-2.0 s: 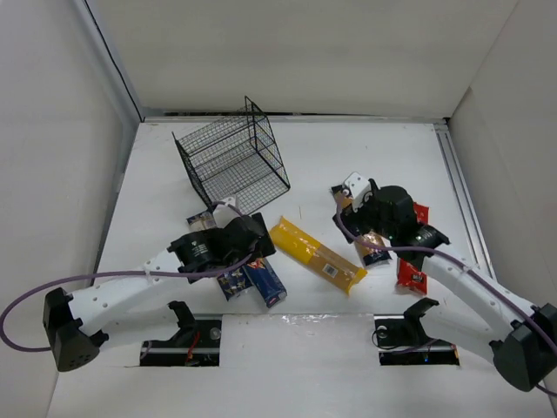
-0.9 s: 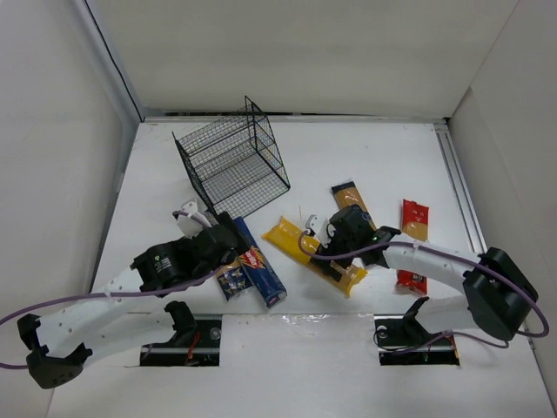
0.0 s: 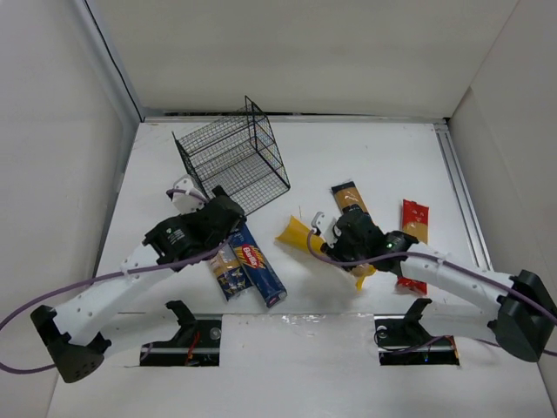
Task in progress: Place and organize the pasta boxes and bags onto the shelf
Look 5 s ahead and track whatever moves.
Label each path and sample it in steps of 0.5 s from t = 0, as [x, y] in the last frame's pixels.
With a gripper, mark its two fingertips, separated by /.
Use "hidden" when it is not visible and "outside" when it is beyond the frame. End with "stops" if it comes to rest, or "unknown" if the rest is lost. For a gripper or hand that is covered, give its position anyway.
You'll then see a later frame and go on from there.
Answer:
yellow spaghetti bag: [326, 251] [313, 225] [299, 209] [281, 198] [272, 193] stops
blue Barilla pasta box: [254, 262] [254, 262] [254, 262] [254, 262] [254, 262] [254, 262] [254, 262] [253, 261] [273, 257] [292, 239] [277, 236]
robot's left gripper: [206, 231]/[235, 211] [199, 214]/[227, 194] [201, 213]/[230, 194] [205, 215]/[234, 197] [206, 217]/[235, 200] [198, 236]/[226, 216] [188, 238]/[216, 216] [186, 240]/[214, 218] [187, 239]/[215, 218] [191, 235]/[219, 215] [192, 234]/[220, 214]
robot's right gripper: [331, 261]/[336, 253] [316, 234]/[321, 227] [301, 219]/[306, 213] [283, 209]/[287, 204] [263, 195]/[281, 178] [254, 243]/[269, 214] [262, 300]/[275, 272] [258, 286]/[269, 268] [288, 272]/[294, 265] [304, 250]/[310, 243] [285, 246]/[290, 239]

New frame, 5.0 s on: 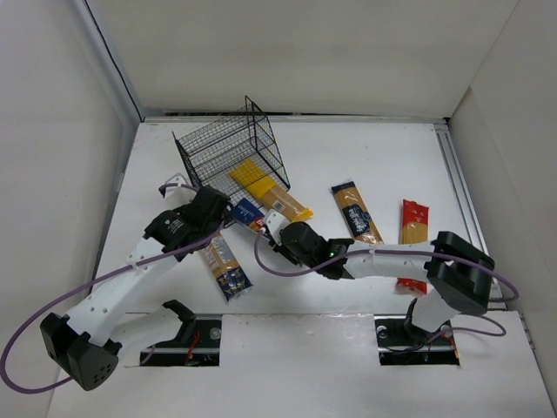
yellow spaghetti bag: [271, 192] [271, 192] [271, 192] [271, 192] [271, 192] [271, 192] [271, 192] [274, 191] [289, 184] stops
blue Barilla pasta box: [275, 236] [250, 219] [242, 212] [242, 212] [242, 212] [242, 212] [242, 212] [247, 212] [270, 207] stops
clear spaghetti bag with blue patterned ends: [219, 255] [219, 255] [219, 255] [219, 255] [219, 255] [217, 256] [216, 256] [227, 242] [279, 239] [283, 213] [281, 199]
black wire shelf: [232, 160] [232, 160] [232, 160] [232, 160] [232, 160] [232, 160] [232, 160] [235, 160] [246, 157] stops
robot's left gripper: [192, 234]/[220, 214] [192, 239]/[220, 219] [202, 255]/[227, 234] [208, 281]/[232, 259] [212, 276]/[235, 254] [214, 278]/[235, 258] [226, 273]/[230, 267] [230, 252]/[236, 247] [275, 256]/[283, 255] [280, 222]/[288, 221] [279, 204]/[286, 203]
robot's right gripper: [283, 245]/[288, 238] [256, 232]/[262, 226] [247, 217]/[269, 198] [303, 217]/[332, 201] [319, 224]/[349, 209] [326, 223]/[356, 207] [337, 220]/[368, 205] [340, 220]/[372, 204] [346, 217]/[379, 202] [348, 216]/[381, 202] [352, 215]/[386, 202]

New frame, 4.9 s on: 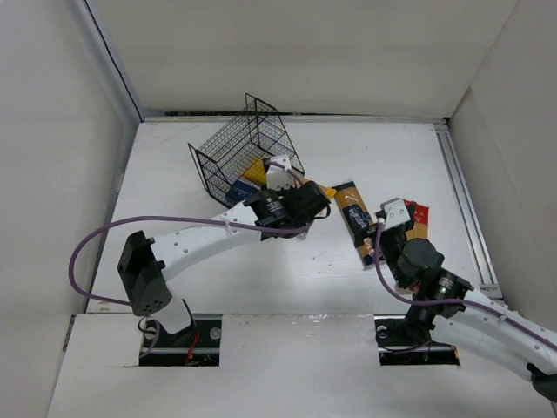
clear spaghetti bag with blue patterned ends: [284, 200] [265, 195] [246, 193] stops
spaghetti bag with navy label: [360, 224] [360, 224] [360, 224] [360, 224] [360, 224] [360, 224] [359, 220] [351, 199] [306, 193] [276, 172] [264, 163]
robot's left gripper: [281, 207]/[288, 205] [273, 209]/[279, 206] [247, 203]/[252, 198] [235, 214]/[253, 195] [258, 200]/[287, 184] [223, 217]/[252, 203] [210, 239]/[236, 220] [207, 228]/[234, 207] [195, 197]/[220, 175] [185, 198]/[212, 176] [183, 201]/[209, 179]
robot's right gripper: [352, 215]/[385, 202] [352, 215]/[386, 202] [351, 215]/[385, 202] [354, 220]/[387, 208] [362, 231]/[392, 218] [357, 239]/[380, 222] [361, 224]/[364, 221] [354, 202]/[358, 198] [310, 195]/[313, 190] [277, 173]/[280, 169] [260, 167]/[273, 147]

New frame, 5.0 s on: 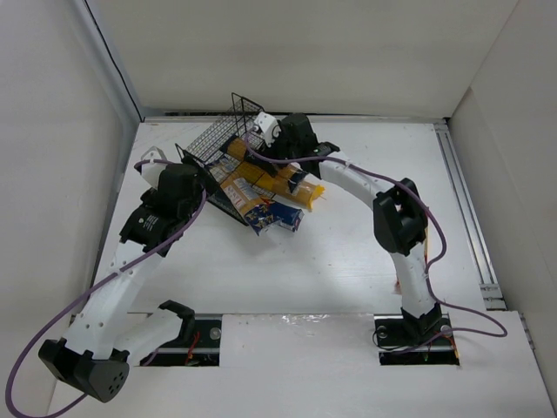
red spaghetti bag: [413, 246] [413, 246] [413, 246] [410, 243] [381, 228] [330, 184] [292, 159] [246, 100] [226, 121] [221, 124] [221, 125]
robot's left gripper: [183, 201]/[209, 179] [188, 205]/[215, 185] [195, 205]/[223, 187] [196, 206]/[224, 188] [223, 198]/[252, 189] [223, 194]/[253, 185] [189, 202]/[216, 180] [174, 208]/[200, 184] [165, 214]/[192, 190] stops
robot's right gripper: [260, 167]/[273, 147] [319, 173]/[342, 154] [406, 231]/[438, 229] [401, 247]/[413, 246] [374, 232]/[379, 229] [327, 190]/[331, 185] [294, 163]/[298, 155] [251, 106]/[251, 97] [231, 122]/[229, 115] [228, 124]/[224, 118] [230, 126]/[225, 118]

